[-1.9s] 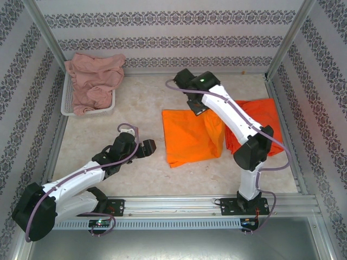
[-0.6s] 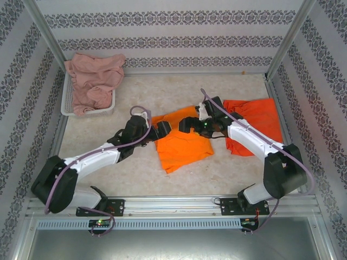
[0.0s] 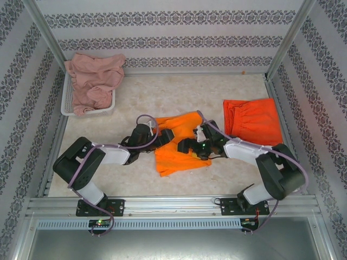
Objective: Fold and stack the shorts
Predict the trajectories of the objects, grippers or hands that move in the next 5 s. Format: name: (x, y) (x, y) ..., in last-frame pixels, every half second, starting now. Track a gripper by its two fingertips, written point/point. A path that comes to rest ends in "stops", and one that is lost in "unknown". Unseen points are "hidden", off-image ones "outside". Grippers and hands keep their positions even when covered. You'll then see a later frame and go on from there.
orange shorts: (181, 144) (178, 146) (178, 146) (178, 146) (178, 146) (178, 146) (182, 146) (202, 136) (234, 124) (249, 116) (254, 117)
robot's left gripper: (162, 140)/(173, 134) (161, 133)/(173, 128) (162, 145)/(175, 140) (162, 144)/(175, 139) (162, 144)/(175, 139) (163, 144)/(175, 139) (162, 144)/(174, 139) (151, 138)/(164, 134) (147, 141)/(161, 137) stops
robot's right gripper: (178, 150)/(191, 155) (192, 137)/(207, 141) (195, 144)/(208, 147) (194, 141)/(204, 143) (193, 141)/(202, 143) (196, 141)/(204, 143) (200, 143)/(200, 143) (218, 124)/(218, 124) (243, 105)/(243, 105) (258, 96)/(258, 95) (268, 100)/(270, 100)

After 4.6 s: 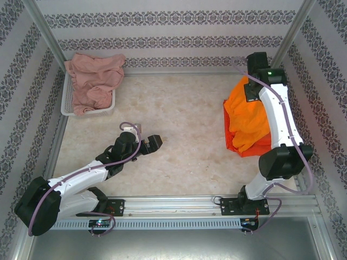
orange shorts: (252, 115) (255, 118) (258, 121) stops
pink shorts: (94, 82) (94, 82) (94, 82) (94, 82) (94, 82) (94, 82) (94, 82) (91, 68) (111, 67) (138, 69) (164, 76)
robot's left gripper: (146, 142)/(160, 139) (145, 143)/(159, 139) (133, 139)/(148, 134) (120, 129)/(136, 123) (83, 95)/(102, 86) (89, 87)/(103, 75) (101, 89)/(104, 85) (90, 51)/(91, 51) (90, 6)/(90, 6) (131, 24)/(131, 24) (165, 23)/(165, 23)
robot's right gripper: (261, 95)/(261, 95) (268, 101)/(279, 100) (252, 93)/(273, 99) (223, 122)/(237, 130) (225, 119)/(240, 127) (230, 121)/(246, 128) (228, 124)/(244, 131) (228, 124)/(244, 131) (226, 123)/(241, 129) (222, 122)/(235, 128) (222, 114)/(234, 120)

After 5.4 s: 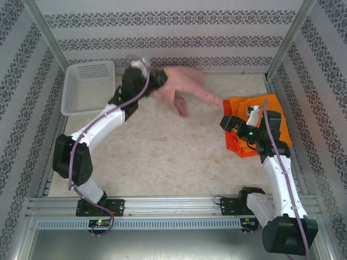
pink shorts: (183, 87) (179, 109) (179, 109) (179, 109) (179, 109) (179, 109) (169, 99) (146, 109) (139, 113) stops
robot's left gripper: (166, 72)/(167, 72) (153, 110)/(166, 111) (196, 114)/(208, 123) (215, 118)/(224, 125) (216, 125)/(221, 129) (217, 125)/(218, 125) (187, 72)/(188, 72) (94, 114)/(95, 114) (89, 111)/(89, 111) stops
robot's right gripper: (221, 120)/(233, 127) (217, 128)/(229, 137) (229, 127)/(242, 137) (238, 130)/(249, 143) (243, 131)/(252, 145) (243, 132)/(251, 145) (243, 130)/(250, 143) (228, 131)/(237, 142) (194, 137)/(207, 143) (167, 123)/(178, 127) (163, 122)/(171, 125)

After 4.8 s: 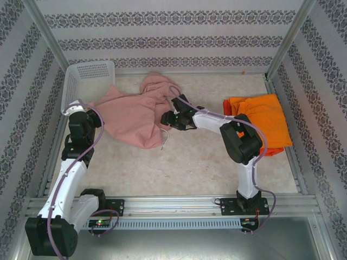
pink shorts: (139, 113) (139, 113) (140, 112) (149, 114) (158, 117) (160, 118) (160, 118) (160, 118) (161, 115) (158, 105) (153, 91)
robot's left gripper: (91, 110)/(91, 110) (91, 111)/(91, 111) (91, 111)/(91, 111) (91, 113)/(91, 113) (102, 135)/(103, 135) (104, 137)/(105, 137) (104, 137)/(105, 137) (104, 137)/(104, 137) (104, 137)/(104, 137) (96, 106)/(96, 106) (72, 49)/(72, 49)
robot's right gripper: (163, 122)/(172, 125) (164, 123)/(172, 125) (168, 124)/(169, 124) (213, 95)/(213, 95) (207, 96)/(215, 99) (184, 127)/(198, 124) (180, 147)/(191, 137) (185, 148)/(191, 139) (192, 139)/(192, 139) (214, 97)/(214, 96) (231, 59)/(231, 59)

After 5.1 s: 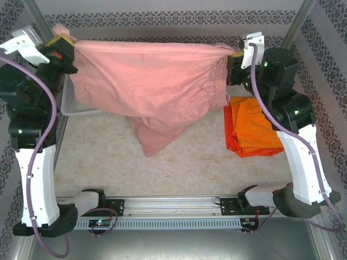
pink shorts: (152, 87) (157, 102) (156, 81) (163, 59) (164, 97) (159, 123) (156, 130) (158, 131) (165, 134) (168, 136) (168, 136)
robot's left gripper: (64, 37)/(64, 36) (90, 61)/(90, 61) (104, 39)/(104, 39) (83, 14)/(83, 14) (106, 118)/(106, 118) (91, 139)/(103, 133) (93, 134)/(108, 126) (98, 136)/(114, 128) (106, 139)/(120, 131) (119, 143)/(131, 134) (122, 147)/(134, 138)
robot's right gripper: (231, 56)/(232, 56) (223, 75)/(223, 75) (208, 54)/(208, 54) (231, 28)/(231, 28) (213, 108)/(214, 108) (195, 149)/(202, 148) (176, 150)/(188, 148) (173, 164)/(186, 164) (191, 168)/(208, 166) (187, 132)/(202, 134) (193, 114)/(207, 118)

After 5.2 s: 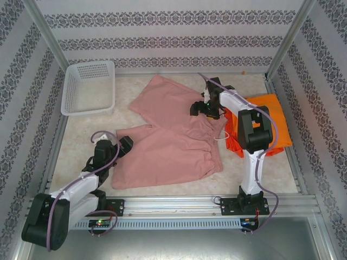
pink shorts: (168, 136) (166, 135) (164, 133) (164, 133) (164, 133) (164, 133) (164, 133) (164, 132) (162, 128) stops
robot's left gripper: (117, 148)/(129, 139) (112, 149)/(125, 139) (114, 144)/(126, 134) (114, 165)/(126, 156) (114, 182)/(126, 174) (117, 191)/(127, 186) (118, 190)/(122, 188) (124, 182)/(124, 182) (114, 158)/(115, 158) (107, 154)/(107, 154) (110, 154)/(110, 154)
robot's right gripper: (193, 115)/(207, 118) (187, 108)/(201, 110) (182, 103)/(196, 105) (184, 83)/(199, 84) (195, 93)/(211, 92) (200, 104)/(217, 102) (201, 114)/(218, 111) (199, 119)/(216, 114) (197, 155)/(203, 141) (207, 168)/(209, 154) (205, 167)/(206, 157)

